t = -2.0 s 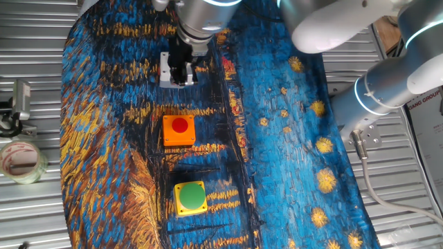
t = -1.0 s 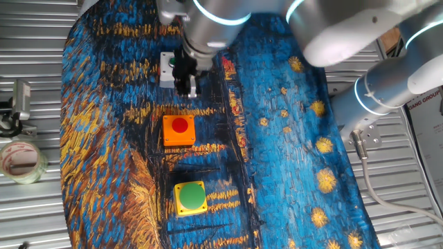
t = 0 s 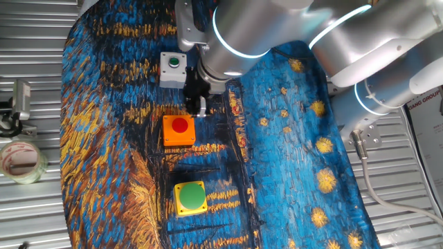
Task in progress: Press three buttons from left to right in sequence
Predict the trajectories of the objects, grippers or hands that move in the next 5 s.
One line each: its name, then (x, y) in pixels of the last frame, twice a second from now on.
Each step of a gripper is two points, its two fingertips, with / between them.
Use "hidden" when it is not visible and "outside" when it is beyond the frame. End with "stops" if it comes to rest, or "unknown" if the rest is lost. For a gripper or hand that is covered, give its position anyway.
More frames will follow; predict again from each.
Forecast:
gripper: (182, 108)/(182, 108) (180, 116)/(180, 116) (178, 118)/(178, 118) (178, 117)/(178, 117) (178, 118)/(178, 118) (177, 121)/(177, 121) (177, 122)/(177, 122) (177, 123)/(177, 123) stops

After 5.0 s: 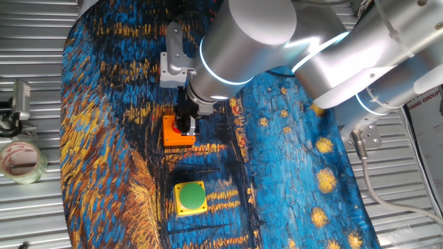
gripper: (175, 126)/(175, 126) (175, 126)/(175, 126) (175, 126)/(175, 126) (174, 124)/(174, 124) (176, 120)/(176, 120) (179, 117)/(179, 117) (183, 115)/(183, 115) (184, 121)/(184, 121) (185, 130)/(185, 130) (189, 130)/(189, 130) (189, 130)/(189, 130)

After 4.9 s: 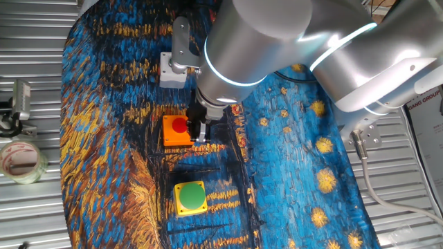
gripper: (189, 131)/(189, 131) (190, 130)/(190, 130) (190, 130)/(190, 130) (190, 130)/(190, 130) (190, 130)/(190, 130) (190, 131)/(190, 131) (191, 130)/(191, 130) (191, 132)/(191, 132) (195, 142)/(195, 142) (195, 162)/(195, 162) (197, 175)/(197, 175)

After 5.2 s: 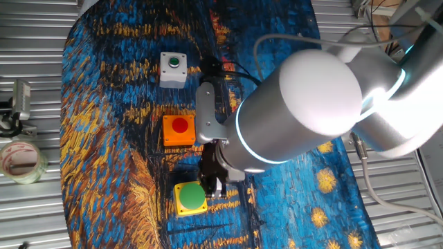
gripper: (198, 178)/(198, 178) (196, 187)/(196, 187) (196, 189)/(196, 189) (194, 190)/(194, 190) (193, 193)/(193, 193) (192, 194)/(192, 194) (191, 195)/(191, 195) stops

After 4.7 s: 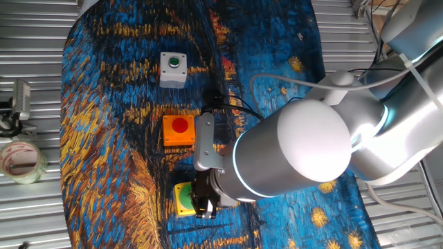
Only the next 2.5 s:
gripper: (190, 196)/(190, 196) (190, 196)/(190, 196) (190, 195)/(190, 195) (197, 191)/(197, 191) (210, 182)/(210, 182) (210, 182)/(210, 182)

